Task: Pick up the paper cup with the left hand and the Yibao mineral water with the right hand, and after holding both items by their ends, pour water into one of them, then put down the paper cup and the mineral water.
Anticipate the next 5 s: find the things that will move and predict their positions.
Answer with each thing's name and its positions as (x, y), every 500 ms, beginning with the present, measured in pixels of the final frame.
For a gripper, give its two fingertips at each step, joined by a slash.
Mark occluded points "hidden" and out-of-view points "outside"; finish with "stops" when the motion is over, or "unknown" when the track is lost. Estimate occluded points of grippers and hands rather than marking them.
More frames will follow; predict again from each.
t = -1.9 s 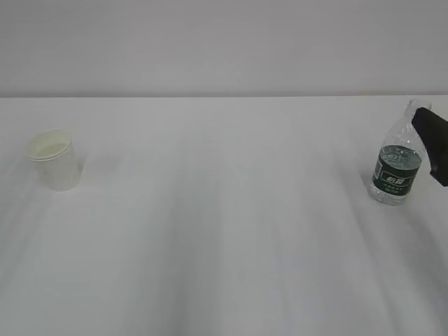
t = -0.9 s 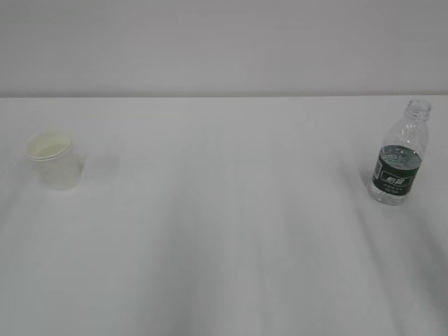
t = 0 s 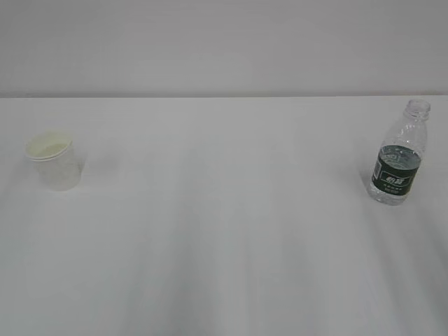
robot's right gripper: outside outside outside outside outside outside (399, 127)/(430, 120) outside outside outside outside

